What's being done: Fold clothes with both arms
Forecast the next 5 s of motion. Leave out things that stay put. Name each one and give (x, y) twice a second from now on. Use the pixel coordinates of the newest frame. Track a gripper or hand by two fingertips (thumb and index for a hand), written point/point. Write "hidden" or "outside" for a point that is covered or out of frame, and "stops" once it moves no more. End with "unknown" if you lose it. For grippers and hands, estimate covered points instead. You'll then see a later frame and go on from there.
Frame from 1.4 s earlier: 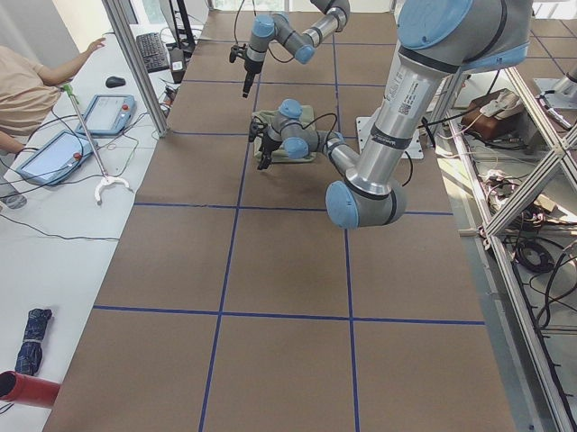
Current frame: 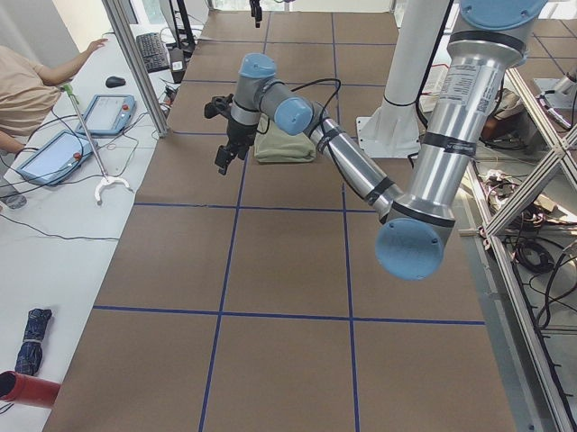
human hand on the left: (24, 146)/(22, 152) (24, 146)/(22, 152) (30, 134)/(31, 140) (37, 121)/(42, 126) (41, 113)/(48, 118) stops
robot's left gripper: (223, 173)/(240, 160) (225, 249)/(244, 225) (248, 291)/(263, 262) (272, 301)/(283, 269) (278, 309)/(288, 277) (277, 318)/(287, 286) stops
robot's right gripper: (258, 30)/(254, 20) (284, 13)/(282, 5) (300, 12)/(299, 4) stops

